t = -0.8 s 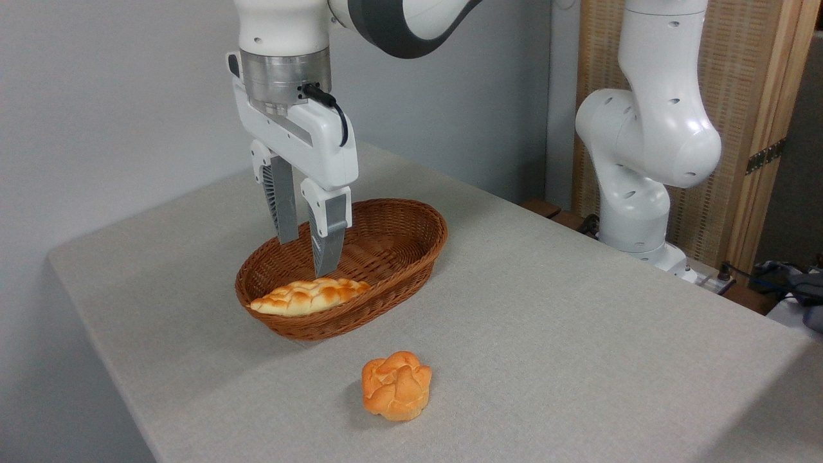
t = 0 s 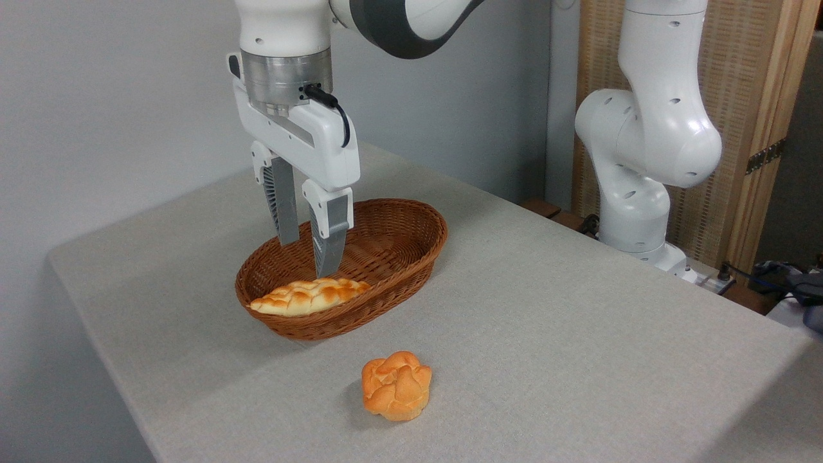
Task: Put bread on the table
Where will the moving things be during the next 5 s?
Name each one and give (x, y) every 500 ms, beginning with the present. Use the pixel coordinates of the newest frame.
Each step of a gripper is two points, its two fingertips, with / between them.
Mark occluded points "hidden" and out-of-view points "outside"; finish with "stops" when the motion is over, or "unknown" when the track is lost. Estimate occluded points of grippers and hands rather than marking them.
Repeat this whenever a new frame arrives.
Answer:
long braided bread loaf: (310, 297) (310, 297) (310, 297) (310, 297) (310, 297) (310, 297) (310, 297) (310, 297) (310, 297) (300, 280) (321, 270)
robot gripper: (289, 243)/(324, 275) (286, 252)/(318, 285) (284, 262)/(311, 295) (282, 267)/(308, 299) (282, 271)/(306, 303) (285, 278)/(308, 309) (289, 283)/(309, 313) (291, 285)/(308, 311) (294, 288)/(305, 307) (287, 268)/(295, 283) (307, 257)/(318, 270)

